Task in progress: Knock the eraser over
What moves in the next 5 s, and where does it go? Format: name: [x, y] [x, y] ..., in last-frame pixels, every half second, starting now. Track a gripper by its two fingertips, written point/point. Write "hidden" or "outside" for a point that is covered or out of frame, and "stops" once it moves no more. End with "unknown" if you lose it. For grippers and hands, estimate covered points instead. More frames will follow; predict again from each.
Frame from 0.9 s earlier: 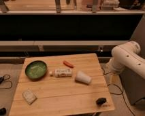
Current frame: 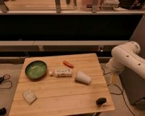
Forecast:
black eraser: [101, 102] [101, 102] [101, 102] [101, 102] [101, 102] [101, 102] [101, 102] [101, 103] [101, 110] hidden hidden
robot's right gripper: [112, 84]/[108, 67] [112, 84]/[108, 67] [112, 84]/[108, 68] [113, 91]/[108, 74] [113, 95]/[106, 78] [112, 98]/[105, 81] [109, 97]/[103, 85] [104, 95]/[103, 93] [102, 98]/[101, 96] [96, 100]/[95, 99] [88, 102]/[88, 101]

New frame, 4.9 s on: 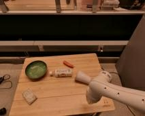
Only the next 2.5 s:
robot's right gripper: [89, 102]/[89, 101] [83, 101]/[82, 100] [78, 101]/[77, 100] [74, 101]/[74, 100] [71, 101]/[70, 100] [66, 102]/[65, 101]

